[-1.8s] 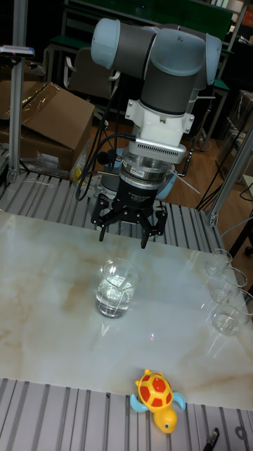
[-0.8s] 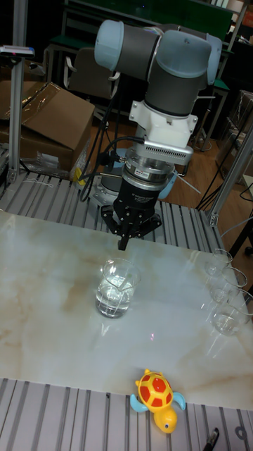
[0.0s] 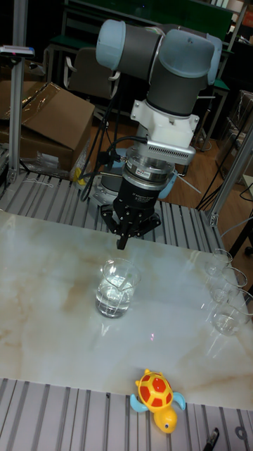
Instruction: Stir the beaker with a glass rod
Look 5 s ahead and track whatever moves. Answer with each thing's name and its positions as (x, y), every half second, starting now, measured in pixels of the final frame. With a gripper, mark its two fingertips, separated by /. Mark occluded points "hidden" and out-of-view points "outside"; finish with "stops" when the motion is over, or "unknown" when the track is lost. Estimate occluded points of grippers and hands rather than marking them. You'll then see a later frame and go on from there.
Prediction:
black two-finger gripper: (119, 248)/(123, 249) (119, 247)/(122, 248) (118, 247)/(122, 248) (118, 247)/(121, 247) (118, 247)/(121, 248) (119, 247)/(122, 248) (119, 247)/(123, 248) (119, 247)/(123, 248) (119, 247)/(123, 248) (119, 247)/(126, 248) (118, 246)/(129, 248)

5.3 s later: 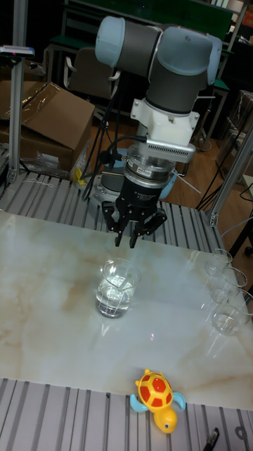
black two-finger gripper: (117, 246)/(132, 248) (122, 241)/(136, 243) (126, 238)/(141, 241) (128, 239)/(147, 241) (131, 239)/(152, 241) (132, 238)/(154, 240) (132, 236)/(155, 238) (132, 234)/(157, 236) (128, 226)/(154, 228) (124, 221)/(150, 222) (121, 229)/(147, 231)

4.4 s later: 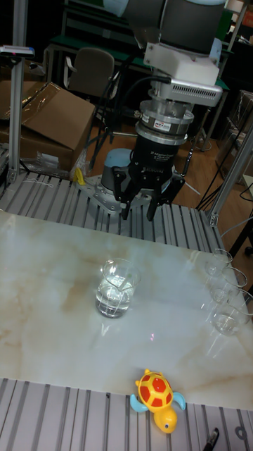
black two-finger gripper: (125, 219)/(150, 220) (122, 228)/(148, 229) (118, 236)/(145, 238) (116, 243)/(143, 245) (116, 244)/(143, 246) (116, 244)/(143, 246) (119, 243)/(146, 245) (120, 244)/(146, 246) (121, 250)/(147, 252) (123, 259)/(149, 260) (120, 262)/(146, 262)

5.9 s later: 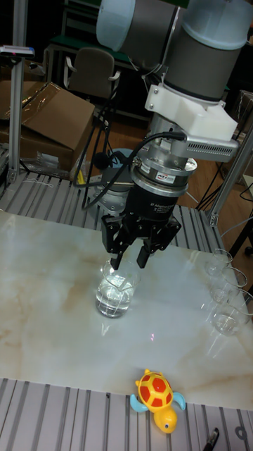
black two-finger gripper: (115, 269)/(141, 267) (117, 271)/(143, 269) (118, 272)/(144, 270) (119, 273)/(146, 271) (119, 271)/(147, 270) (119, 270)/(149, 268) (118, 274)/(148, 273) (117, 278)/(148, 277) (120, 281)/(151, 280) (123, 282)/(153, 281) (126, 283)/(155, 282)

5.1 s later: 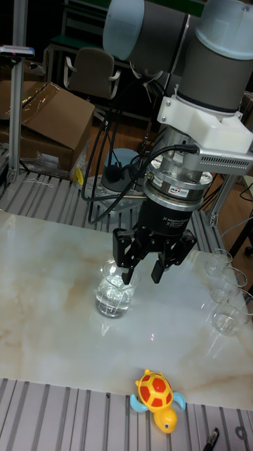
black two-finger gripper: (126, 283)/(156, 282) (129, 282)/(158, 281) (131, 281)/(160, 280) (129, 280)/(157, 279) (128, 280)/(156, 279) (130, 281)/(158, 280) (130, 283)/(159, 282) (129, 287)/(159, 286) (131, 293)/(161, 292) (135, 301)/(165, 299) (133, 299)/(164, 297)

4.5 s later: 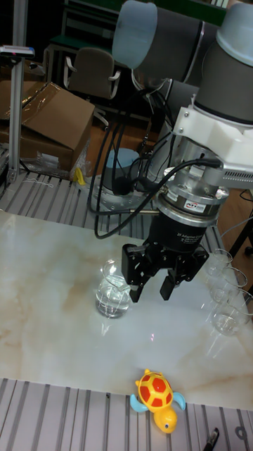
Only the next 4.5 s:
black two-finger gripper: (135, 301)/(165, 299) (133, 299)/(164, 297) (128, 294)/(159, 292) (124, 288)/(155, 286) (124, 283)/(154, 281) (123, 289)/(153, 286) (123, 290)/(154, 288) (124, 291)/(156, 288) (126, 291)/(157, 289) (127, 284)/(158, 282)

